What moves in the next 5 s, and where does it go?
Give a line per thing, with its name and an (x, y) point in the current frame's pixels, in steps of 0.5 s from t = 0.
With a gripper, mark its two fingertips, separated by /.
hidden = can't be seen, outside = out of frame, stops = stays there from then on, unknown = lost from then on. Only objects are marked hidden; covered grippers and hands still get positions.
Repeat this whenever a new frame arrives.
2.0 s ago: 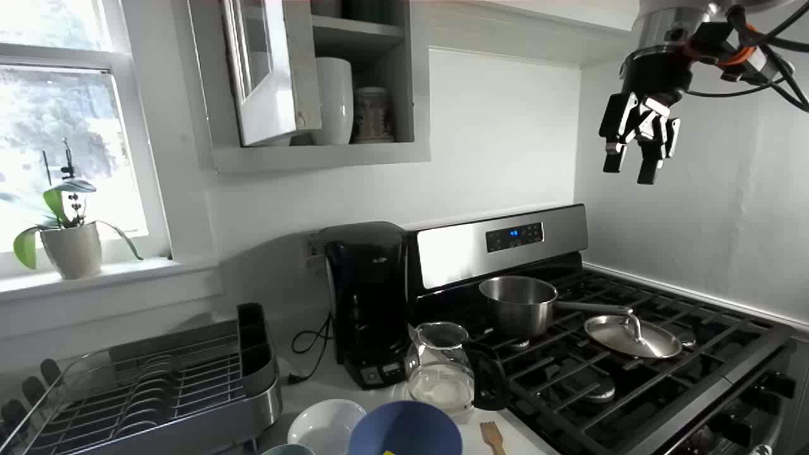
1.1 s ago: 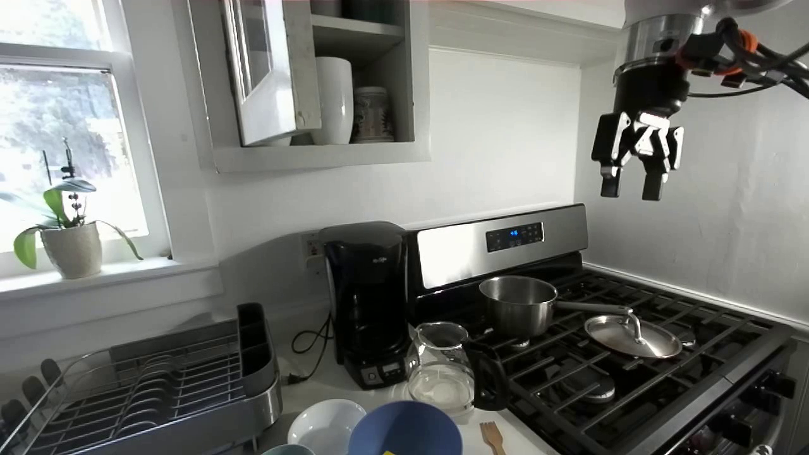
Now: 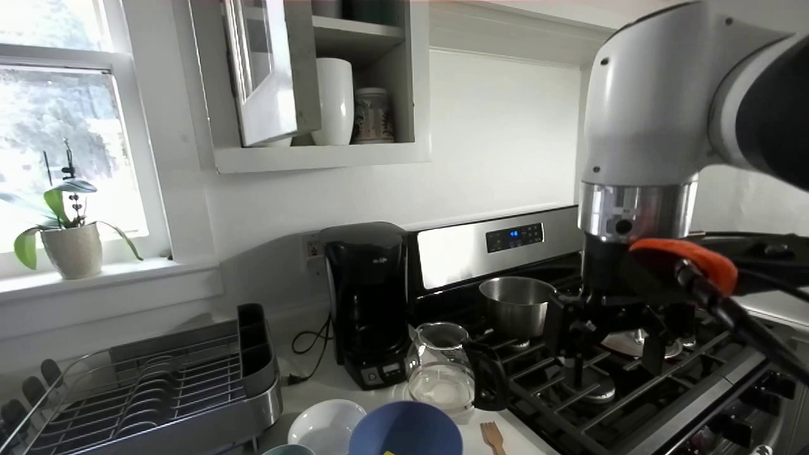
gripper: (645, 365)/(573, 375) (645, 451)/outside outside (620, 452)/outside (587, 448)/outside outside outside outside outside outside outside

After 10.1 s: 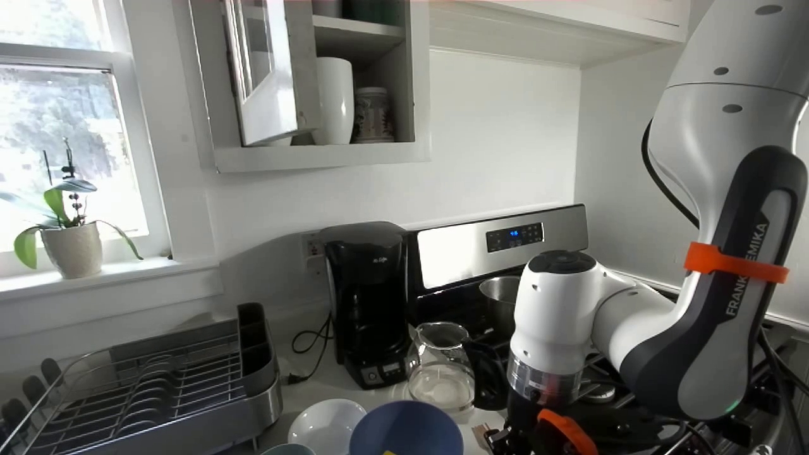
wooden fork: (489, 444) (490, 444) (488, 444) (483, 445) (476, 446) stops

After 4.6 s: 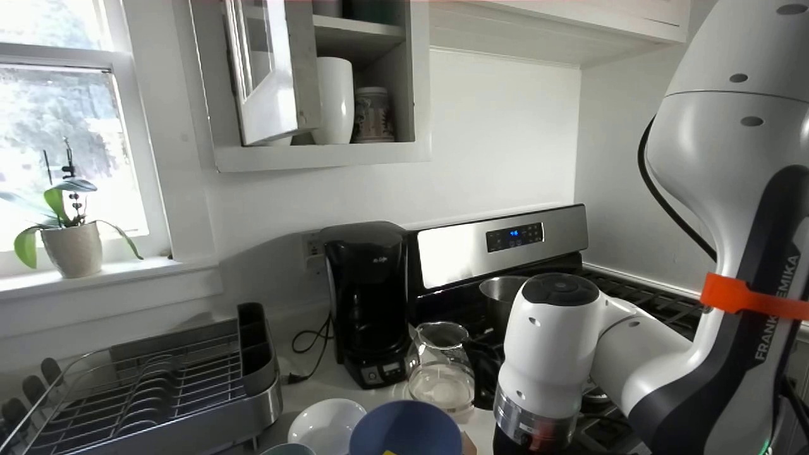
wooden fork: (470, 447) (473, 448) (476, 448) (486, 435) (502, 411) (541, 355) (555, 321) (554, 297) (549, 270) (541, 256) (529, 261)
gripper: outside outside outside outside outside (562, 357)/(548, 351) (568, 299)/(557, 293) (569, 303)/(557, 297) (558, 249)/(548, 244) (545, 237)/(538, 232) (534, 246)/(528, 242)

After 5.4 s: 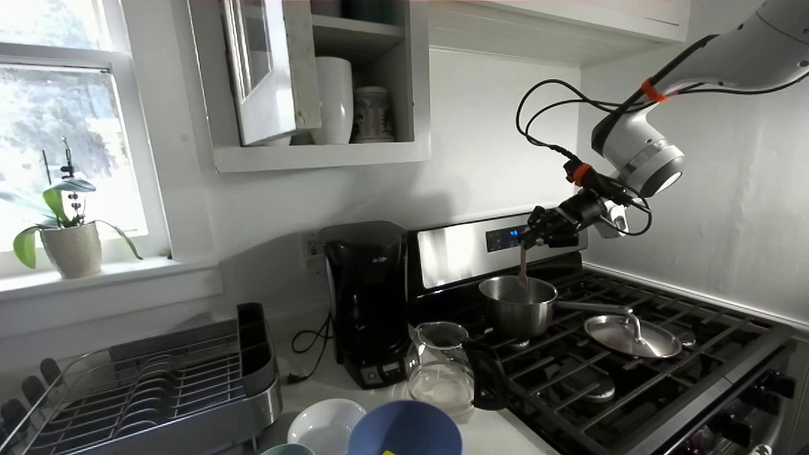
wooden fork: (523, 267) (518, 273) (512, 278) (509, 284) (516, 290) (517, 289) (507, 288) stops
gripper: (526, 249)/(521, 245) (521, 254)/(517, 250) (517, 256)/(512, 252) (507, 268)/(503, 264) (512, 280)/(508, 277) (513, 274)/(510, 271) (501, 273)/(499, 269) (498, 277)/(495, 273) (508, 283)/(505, 281) (508, 279)/(506, 276) (499, 273)/(497, 270)

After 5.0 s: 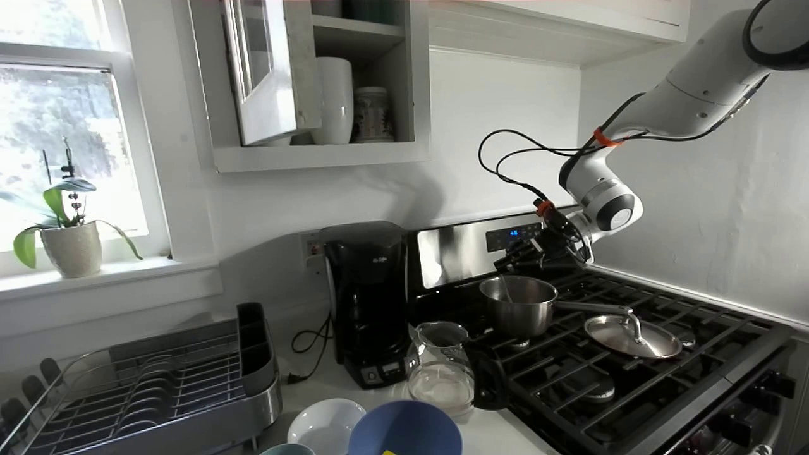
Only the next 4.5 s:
gripper: (499, 273)/(497, 270) (497, 275)/(494, 272) (513, 288)/(508, 285) (511, 283)/(508, 280) (502, 275)/(500, 272) (497, 269)/(494, 266) (510, 277)/(506, 275) (516, 281)/(513, 279) (505, 278)/(502, 274) (496, 277)/(493, 274)

